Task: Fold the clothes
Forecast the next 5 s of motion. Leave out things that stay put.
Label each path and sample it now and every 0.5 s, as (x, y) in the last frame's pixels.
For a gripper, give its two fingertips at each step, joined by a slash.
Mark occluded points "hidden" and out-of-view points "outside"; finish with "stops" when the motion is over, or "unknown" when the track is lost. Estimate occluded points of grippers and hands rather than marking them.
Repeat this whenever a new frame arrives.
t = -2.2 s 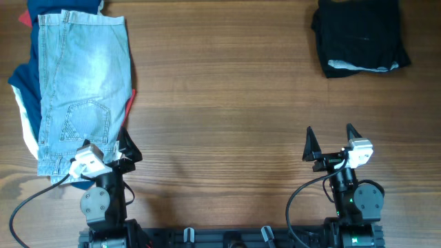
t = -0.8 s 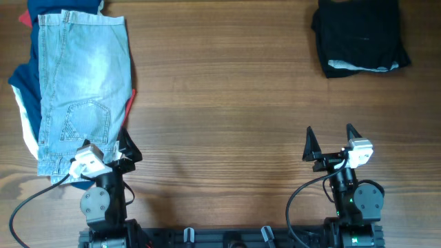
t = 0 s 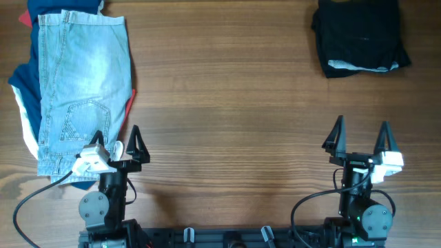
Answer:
light blue denim shorts: (82, 94) (82, 94) (82, 94) (82, 94) (82, 94) (82, 94) (82, 94) (82, 94) (84, 91) (123, 77) (183, 81)
robot's left gripper: (100, 132)/(135, 126) (100, 120)/(136, 115) (102, 112)/(136, 99) (91, 115)/(119, 96) (42, 119)/(65, 100) (34, 118)/(59, 104) (31, 131)/(51, 118) (44, 126)/(45, 126) (78, 74)/(78, 73) (233, 60)/(233, 60) (256, 68)/(280, 69)
robot's right gripper: (340, 117)/(381, 121) (334, 89)/(380, 87) (292, 29)/(326, 15) (274, 26)/(298, 16) (265, 35)/(287, 28) (256, 38)/(279, 31) (257, 38)/(280, 31) (257, 37)/(281, 31) (261, 35)/(285, 30) (303, 25)/(324, 27) (329, 23)/(348, 28)

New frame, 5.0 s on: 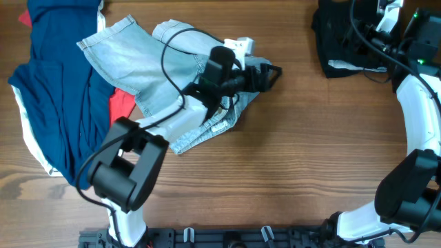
light blue denim shorts: (183, 81) (185, 81) (188, 83) (204, 90) (216, 94) (228, 98) (235, 100) (235, 100) (236, 92) (238, 74) (238, 75)
robot's left gripper: (256, 68)/(280, 69) (162, 61)/(191, 49) (138, 79)/(168, 64) (135, 78)/(166, 65) (135, 81)/(167, 69) (136, 82)/(167, 70) (136, 83)/(167, 72) (139, 84)/(170, 72) (141, 84)/(172, 73) (141, 84)/(172, 73) (138, 78)/(170, 68)
robot's right gripper: (329, 23)/(348, 28) (280, 49)/(301, 51) (252, 94)/(271, 99) (296, 110)/(296, 110) (304, 71)/(327, 74) (246, 22)/(270, 9) (238, 43)/(257, 32) (234, 56)/(249, 46) (242, 32)/(243, 31) outside (252, 37)/(276, 36)

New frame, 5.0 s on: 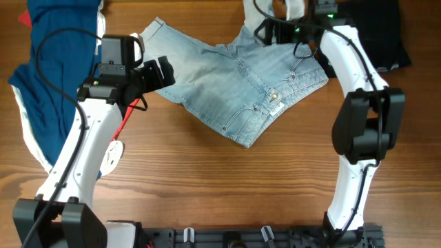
light blue denim shorts: (238, 75) (234, 73) (233, 73) (233, 72) (246, 87) (254, 99) (256, 101) (256, 101) (256, 104) (256, 107) (253, 115)
robot's left gripper: (138, 78)/(170, 68) (104, 80)/(135, 64) (102, 80)/(133, 65) (100, 82)/(131, 66) (100, 83)/(132, 67) (118, 90)/(147, 80) (156, 111)/(178, 108) (143, 120)/(168, 117) (142, 122)/(162, 119) (148, 140)/(152, 140) (153, 164)/(154, 164)
robot's right gripper: (252, 37)/(276, 36) (242, 100)/(271, 106) (231, 139)/(257, 140) (246, 140)/(246, 140) (300, 133)/(301, 134) (301, 115)/(330, 122) (277, 75)/(301, 80) (275, 67)/(298, 70) (275, 66)/(298, 68) stops

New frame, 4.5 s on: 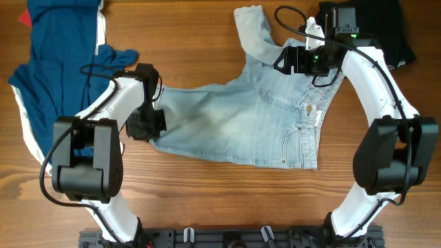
light blue denim shorts: (256, 107) (253, 115) (251, 121) (245, 124) (243, 125) (243, 125) (243, 126) (243, 128) stops
robot's left gripper: (148, 140)/(152, 140) (153, 164)/(154, 164) (154, 183)/(154, 183) (123, 182)/(153, 169) (138, 100)/(169, 89) (118, 93)/(146, 77) (107, 99)/(134, 81) (107, 100)/(134, 82) (131, 85)/(159, 71) (190, 69)/(215, 66) (209, 63)/(227, 62)
robot's right gripper: (275, 66)/(298, 68) (275, 63)/(298, 65) (291, 69)/(315, 75) (295, 66)/(319, 72) (284, 63)/(307, 65) (237, 52)/(257, 39) (234, 57)/(239, 54) (232, 65)/(232, 65) (234, 58)/(235, 57) stops

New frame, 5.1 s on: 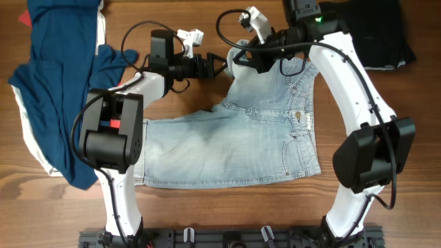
light blue denim shorts: (243, 130) (243, 130) (243, 130) (241, 127) (238, 125) (230, 126) (224, 127) (224, 127) (224, 126) (233, 118) (238, 114)
robot's left gripper: (212, 63)/(228, 63) (217, 64)/(230, 66) (235, 64)/(243, 66) (220, 58)/(220, 58) (183, 54)/(183, 54) (142, 75)/(142, 75) (111, 95)/(138, 84) (124, 73)/(153, 63) (125, 65)/(154, 55) (136, 58)/(165, 49) (145, 64)/(172, 56)
robot's right gripper: (235, 60)/(235, 60) (235, 60)/(235, 60) (235, 60)/(235, 60) (234, 56)/(234, 56) (238, 45)/(238, 45) (231, 47)/(240, 40) (229, 47)/(245, 36) (247, 68)/(264, 65) (259, 70)/(276, 71) (280, 64)/(297, 67) (278, 49)/(300, 52)

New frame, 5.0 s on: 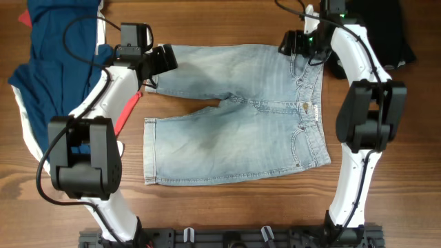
robot's left gripper: (145, 64)/(172, 56) (168, 84)/(180, 81) (173, 86)/(173, 85) (174, 88)/(174, 88) (174, 88)/(174, 88) (173, 88)/(174, 87) (160, 87)/(178, 75) (133, 63)/(165, 46) (144, 148)/(168, 123) (157, 204)/(167, 174) (154, 210)/(159, 180)
robot's right gripper: (278, 49)/(300, 52) (230, 39)/(249, 34) (216, 42)/(233, 36) (201, 58)/(214, 52) (199, 63)/(211, 57) (203, 50)/(216, 44) (230, 31)/(248, 28) (260, 13)/(292, 9) (280, 65)/(315, 78) (282, 105)/(314, 120) (278, 110)/(308, 123)

